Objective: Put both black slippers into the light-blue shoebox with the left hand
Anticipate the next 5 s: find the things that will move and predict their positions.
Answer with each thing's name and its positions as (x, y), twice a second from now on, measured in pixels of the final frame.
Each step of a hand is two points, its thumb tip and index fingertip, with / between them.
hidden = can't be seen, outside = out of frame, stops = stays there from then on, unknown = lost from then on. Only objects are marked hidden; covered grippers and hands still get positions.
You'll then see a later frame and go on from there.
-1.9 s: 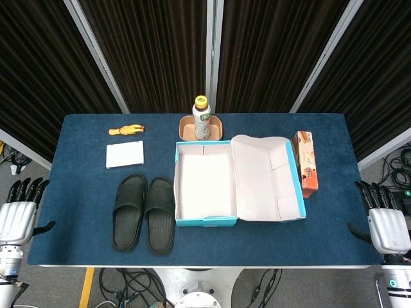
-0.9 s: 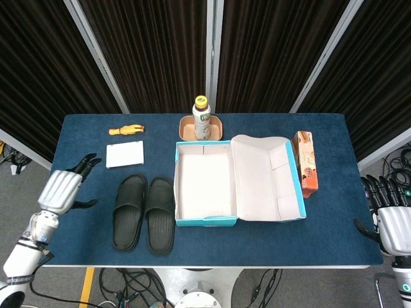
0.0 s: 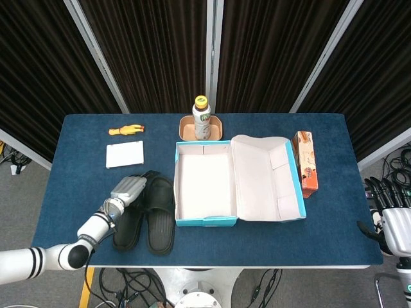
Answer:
black slipper: (160, 215) (160, 215) (158, 215) (146, 206) (148, 179) (194, 167) (211, 171) (212, 175) (215, 180) stops
left robot hand: (149, 207)/(160, 173) (153, 205)/(166, 180) (150, 203)/(162, 182) (136, 196)/(148, 171) (134, 174)/(143, 139) (184, 163)/(188, 133) (200, 166)/(204, 137) (202, 170)/(206, 144) (205, 176)/(209, 149) (205, 178)/(210, 142) (203, 181)/(210, 142)
right robot hand: (358, 222)/(365, 179) (360, 222)/(368, 180) (360, 220)/(368, 178) (358, 219)/(367, 178) (361, 219)/(369, 176) (367, 218)/(376, 175) (369, 218)/(378, 173) (369, 218)/(378, 174) (369, 219)/(378, 175) stops

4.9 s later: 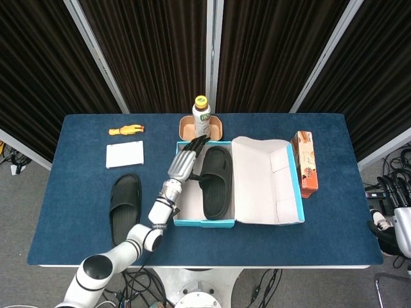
black slipper: (126, 211) (126, 211) (126, 211) (126, 211) (126, 211) (126, 211) (126, 211) (126, 211) (126, 211) (125, 212) (137, 182)
left robot hand: (205, 179)/(211, 138) (197, 188)/(206, 157) (192, 199)/(204, 178) (198, 213)/(209, 197) (201, 218)/(211, 201) (200, 218)/(210, 201) (170, 197)/(183, 181) (132, 204)/(144, 170) (119, 206)/(128, 173) (118, 205)/(124, 182) (128, 182)/(128, 151)
right robot hand: (368, 221)/(378, 177) (366, 222)/(375, 178) (365, 222)/(374, 178) (365, 223)/(374, 178) (366, 223)/(376, 179) (368, 223)/(377, 180) (367, 222)/(377, 179) (362, 220)/(370, 178) stops

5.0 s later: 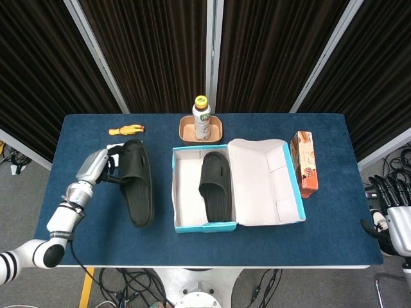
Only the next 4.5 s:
black slipper: (137, 182) (184, 184) (196, 182) (196, 183) (197, 185) (191, 187) (187, 187) stops
left robot hand: (128, 182)/(128, 151) (174, 182)/(180, 150) (186, 182)/(193, 150) (186, 184)/(193, 153) (186, 187)/(192, 156) (190, 187)/(191, 154) (191, 192)/(192, 157) (191, 199)/(194, 164) (188, 195)/(190, 161) (109, 183)/(108, 147)
right robot hand: (361, 220)/(369, 178) (363, 221)/(371, 178) (364, 221)/(372, 178) (364, 220)/(372, 178) (364, 221)/(373, 178) (365, 222)/(374, 179) (365, 223)/(374, 180) (365, 223)/(374, 180) (367, 223)/(377, 180) (372, 222)/(383, 180)

